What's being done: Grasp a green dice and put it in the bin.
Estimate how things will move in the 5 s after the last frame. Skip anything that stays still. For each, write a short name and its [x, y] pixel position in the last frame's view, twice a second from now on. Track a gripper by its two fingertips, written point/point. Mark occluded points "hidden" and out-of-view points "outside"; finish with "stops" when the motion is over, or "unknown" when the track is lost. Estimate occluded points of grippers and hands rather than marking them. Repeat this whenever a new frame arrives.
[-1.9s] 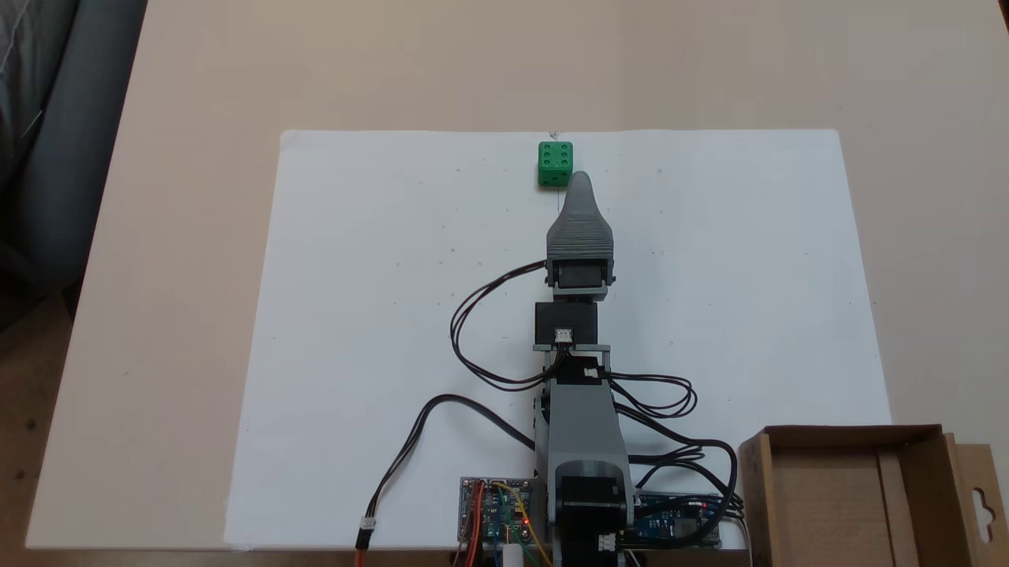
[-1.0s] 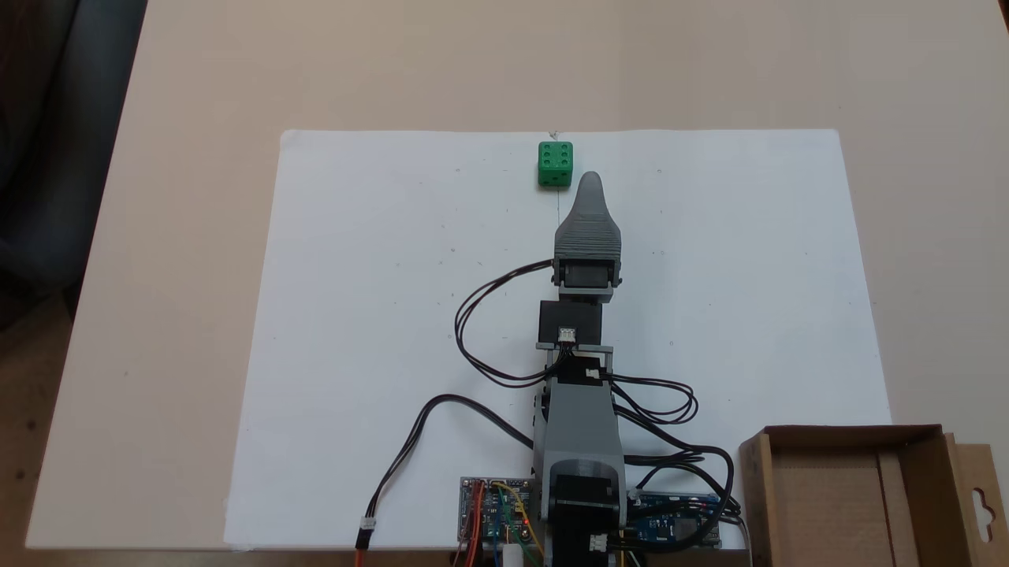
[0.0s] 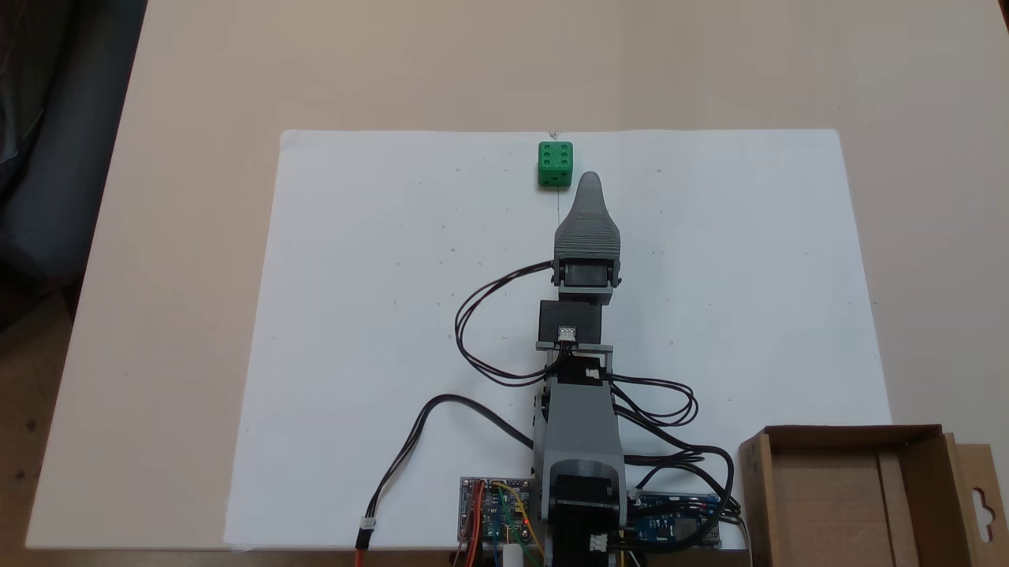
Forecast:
gripper: [591, 179]/[587, 181] [586, 125]/[582, 145] [601, 22]/[595, 72] outside outside/[575, 56] outside/[570, 57] [534, 9]/[533, 69] [539, 22]/[537, 79] [549, 28]/[545, 84] [554, 41]/[549, 93] [557, 51]/[550, 102]

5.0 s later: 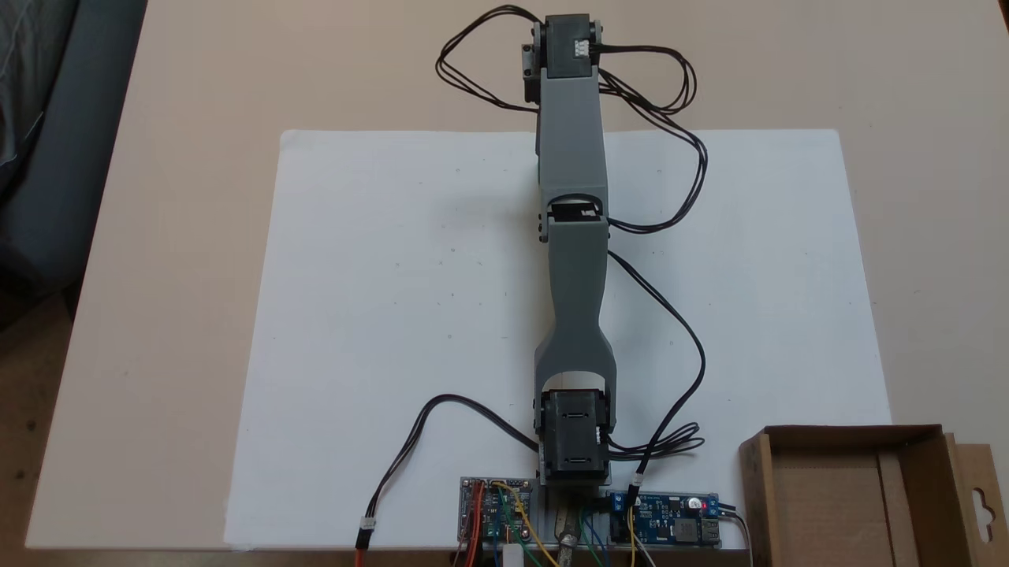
gripper: [557, 51]/[550, 102] [561, 57]/[548, 106] [539, 58]/[531, 107] [531, 62]/[529, 111] [536, 67]/[534, 115] [543, 79]/[540, 125] [551, 89]/[547, 133] [552, 94]/[548, 137] [551, 103]/[548, 133] [550, 107]/[548, 131] [570, 60]/[566, 87]

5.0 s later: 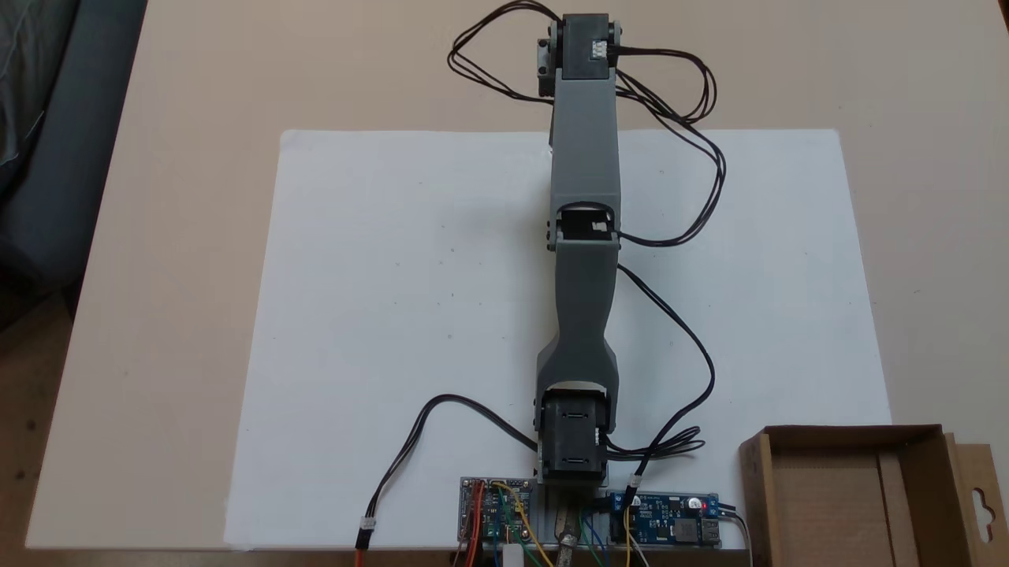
gripper: [570, 60]/[566, 87] [634, 34]/[625, 65] [897, 195]/[868, 220] outside/[1006, 430] outside/[976, 496] [982, 483]/[920, 498] [995, 449]/[922, 471] [925, 140]/[869, 191] [674, 5]/[657, 72] [602, 14]/[596, 78] outside/[588, 52]

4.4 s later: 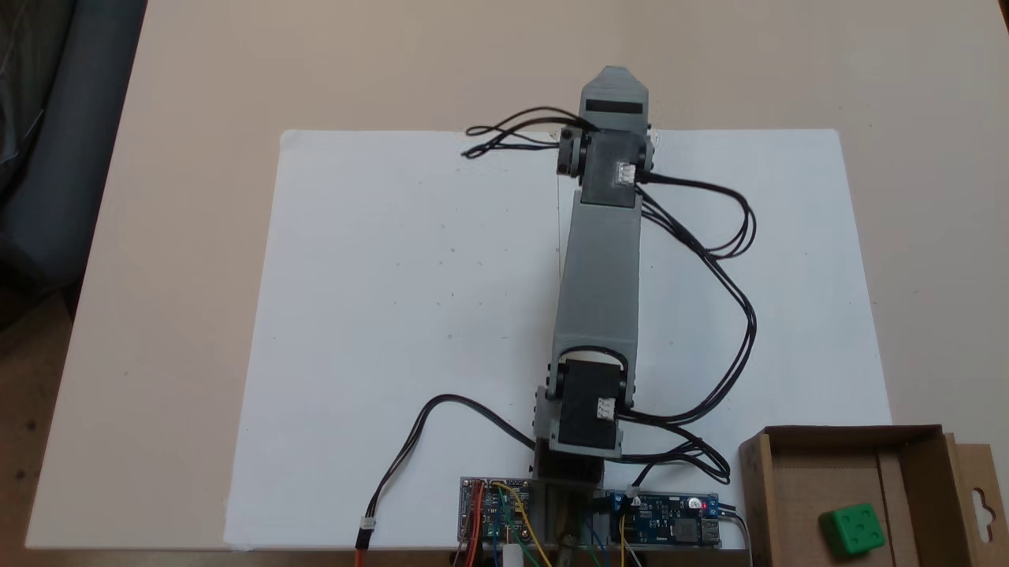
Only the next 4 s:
gripper: [618, 3]/[609, 69] outside/[588, 45] [602, 54]/[596, 98] [599, 95]/[594, 123] [585, 167]/[581, 182] [588, 199]/[584, 184] stops

